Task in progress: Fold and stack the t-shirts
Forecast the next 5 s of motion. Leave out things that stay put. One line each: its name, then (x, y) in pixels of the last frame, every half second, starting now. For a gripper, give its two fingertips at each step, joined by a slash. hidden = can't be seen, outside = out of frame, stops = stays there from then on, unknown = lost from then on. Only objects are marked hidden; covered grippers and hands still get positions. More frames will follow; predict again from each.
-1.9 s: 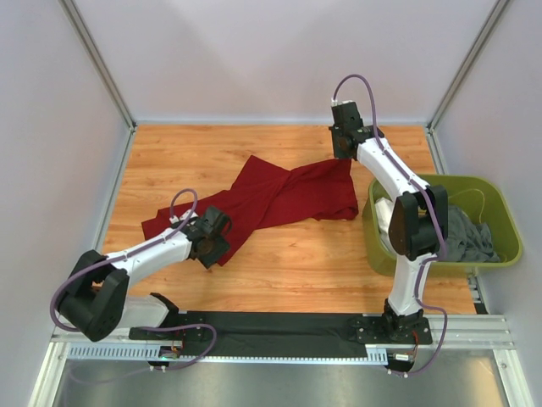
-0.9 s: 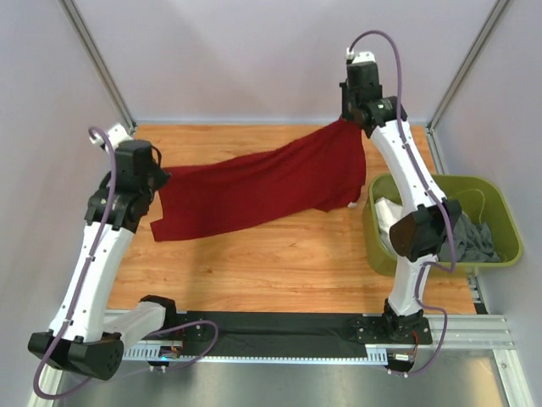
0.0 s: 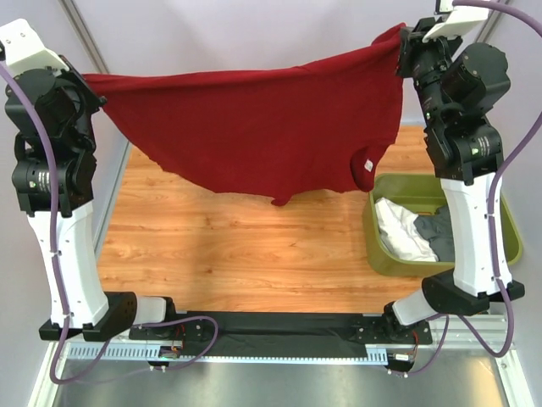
dark red t-shirt: (264, 127) (259, 145) (262, 189) (258, 229) (258, 231) (258, 205) (258, 201) (258, 203) (258, 205) (258, 210) (258, 212)
robot's left gripper: (76, 75)/(76, 75) (55, 104)/(55, 104) outside (72, 134)/(72, 134) (131, 153)/(131, 153) (150, 141)/(150, 141) (148, 136)/(148, 136) (154, 141)/(154, 141) (154, 143)/(154, 143) (156, 161)/(156, 161) (152, 160)/(152, 160)
robot's right gripper: (408, 27)/(408, 27) (433, 46)/(433, 46) (506, 97)/(506, 97) (421, 101)/(421, 101) (345, 127)/(345, 127) (327, 114)/(327, 114) (329, 110)/(329, 110) (332, 116)/(332, 116) (333, 127)/(333, 127) (336, 136)/(336, 136) (336, 148)/(336, 148)

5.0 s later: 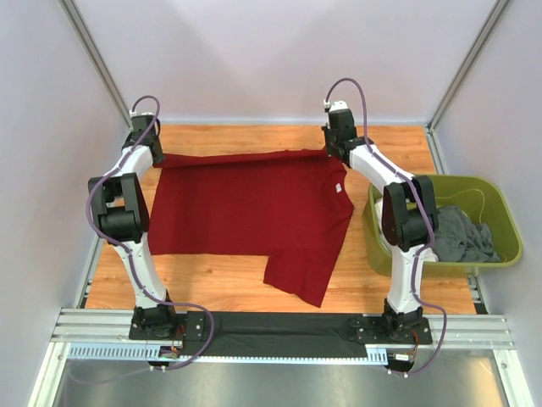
robot's left gripper: (152, 160)/(152, 160) (151, 163)/(151, 163) (151, 168)/(151, 168) (152, 172)/(152, 172) (142, 173)/(158, 173) (162, 138)/(185, 135) (243, 139)/(262, 139) (264, 148)/(281, 149) (265, 149)/(282, 149) (269, 156)/(286, 156) (273, 157)/(290, 156)
robot's right gripper: (336, 147)/(336, 147) (336, 168)/(336, 168) (336, 175)/(336, 175) (337, 179)/(337, 179) (330, 181)/(346, 179) (318, 131)/(342, 135) (323, 157)/(336, 159) (326, 163)/(334, 165) (331, 165)/(331, 165) (332, 168)/(332, 168) (328, 173)/(328, 173)

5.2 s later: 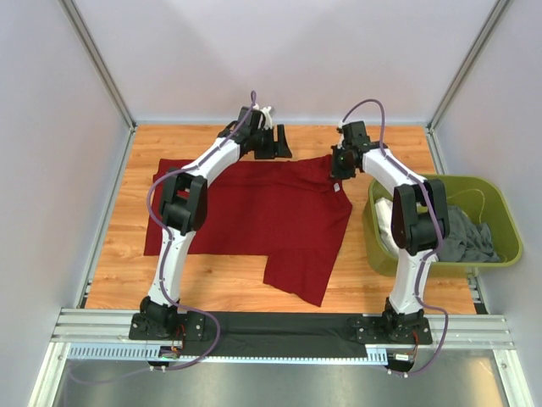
robot's left gripper: (275, 157)/(292, 156) (282, 159)/(297, 157) (288, 165)/(303, 164) (289, 180)/(304, 181) (290, 176)/(305, 178) (296, 167)/(310, 169) (298, 174)/(312, 177) (298, 177)/(311, 179) (298, 177)/(308, 180) (300, 182)/(300, 182) (294, 190)/(294, 190)
robot's right gripper: (330, 178)/(330, 178) (329, 194)/(329, 194) (328, 206)/(328, 206) (327, 216)/(327, 216) (318, 177)/(333, 176) (325, 166)/(325, 166) (317, 162)/(317, 162) (318, 170)/(318, 170) stops

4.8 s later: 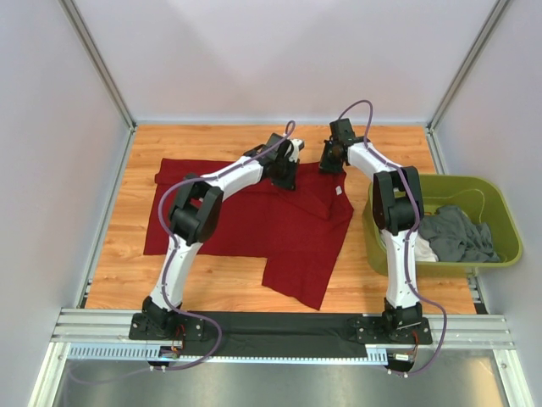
robot's left gripper: (296, 189)/(296, 189) (293, 195)/(293, 195) (285, 206)/(285, 206) (279, 210)/(281, 211) (287, 189)/(297, 193) (323, 210)/(328, 212) (315, 205)/(324, 209) (316, 216)/(318, 217) (319, 227)/(322, 228) (306, 194)/(319, 200) (176, 171)/(191, 161)
robot's right gripper: (321, 172)/(321, 172) (321, 172)/(321, 172) (321, 172)/(321, 172) (321, 172)/(321, 172) (321, 172)/(321, 172) (321, 172)/(321, 172) (321, 172)/(321, 172) (321, 172)/(321, 172) (321, 172)/(321, 172) (324, 168)/(325, 168) (323, 120)/(347, 125)

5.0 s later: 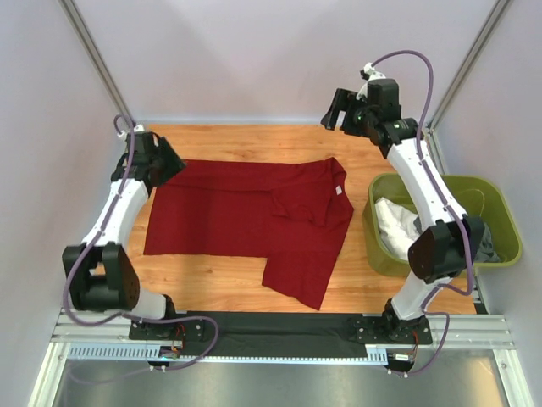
robot's left gripper: (172, 174)/(186, 164) (152, 182)/(161, 171) (152, 177)/(158, 170) (157, 178)/(159, 176) (153, 169)/(153, 169) (149, 186)/(156, 178) (153, 185)/(157, 181) (156, 184)/(158, 182) (157, 185)/(157, 185) (156, 191)/(156, 191) (150, 175)/(152, 173)
robot's right gripper: (322, 122)/(346, 127) (284, 161)/(285, 161) (283, 165)/(284, 165) (284, 168)/(285, 168) (286, 171)/(287, 171) stops

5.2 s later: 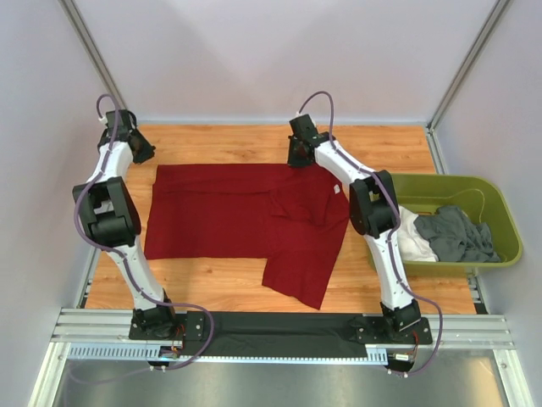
dark red t-shirt: (257, 220) (258, 218) (258, 215) (257, 209) stops
robot's left gripper: (152, 156)/(153, 155) (170, 168)/(170, 168) (170, 158)/(170, 158) (166, 155)/(171, 149) (137, 164)/(150, 148) (140, 233)/(156, 207) (156, 257)/(169, 232) (159, 253)/(172, 229) (163, 253)/(176, 230) (151, 249)/(161, 227) (144, 238)/(152, 221)
robot's right gripper: (293, 166)/(293, 166) (304, 167)/(304, 167) (309, 161)/(309, 161) (301, 145)/(304, 145) (312, 122)/(340, 127) (327, 193)/(354, 201) (324, 219)/(349, 230) (322, 234)/(352, 240) (318, 238)/(349, 245) (318, 252)/(345, 261) (316, 257)/(339, 264)

